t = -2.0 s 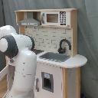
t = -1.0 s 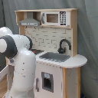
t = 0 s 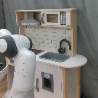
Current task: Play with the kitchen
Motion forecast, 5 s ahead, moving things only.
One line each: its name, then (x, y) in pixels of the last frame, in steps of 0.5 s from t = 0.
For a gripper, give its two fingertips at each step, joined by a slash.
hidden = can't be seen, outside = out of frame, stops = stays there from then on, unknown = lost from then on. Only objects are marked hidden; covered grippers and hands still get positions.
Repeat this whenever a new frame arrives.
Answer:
white robot gripper: (4, 71)/(3, 72) (6, 71)/(6, 71) (9, 71)/(8, 72) (12, 71)/(11, 72) (15, 72)/(14, 72) (17, 73)/(17, 74) (19, 74)/(18, 75) (20, 75)/(20, 75) (22, 74)/(22, 75) (24, 73)/(23, 74) (24, 72)/(23, 73)

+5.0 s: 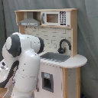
white robot gripper: (24, 72)/(23, 73) (23, 74)/(22, 74) (21, 75)/(21, 76) (20, 76)/(20, 76) (19, 76)/(18, 77) (18, 77)/(17, 78) (17, 77)/(17, 78) (17, 77)/(16, 78) (17, 77)/(16, 78) stops

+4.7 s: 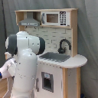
white oven door with window: (2, 86) (2, 86) (2, 86) (2, 86) (3, 86) (3, 87) stops
white robot gripper: (17, 77)/(16, 78) (16, 77)/(16, 78) (16, 77)/(15, 78) (16, 77)/(15, 78) (16, 77)/(15, 78) (16, 77)/(15, 78) (16, 77)/(16, 78) (16, 77)/(16, 78) (16, 77)/(16, 78) (17, 76)/(16, 77) (19, 74)/(18, 75)

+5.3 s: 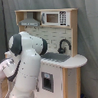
white robot gripper: (21, 72)/(20, 73) (21, 68)/(20, 68) (20, 64)/(20, 65) (16, 62)/(16, 63) (12, 61)/(11, 62) (8, 60)/(7, 61) (4, 61)/(3, 62) outside outside outside outside

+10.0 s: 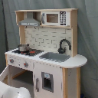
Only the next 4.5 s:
white oven door with window: (4, 87) (4, 87) (4, 87) (4, 87) (4, 87) (11, 87) (15, 86) (18, 85) (20, 85) (21, 84)
white robot gripper: outside outside outside outside outside (14, 88)/(14, 96) (19, 86)/(19, 95) (25, 83)/(25, 92) (28, 80)/(28, 90) (30, 79)/(29, 88)

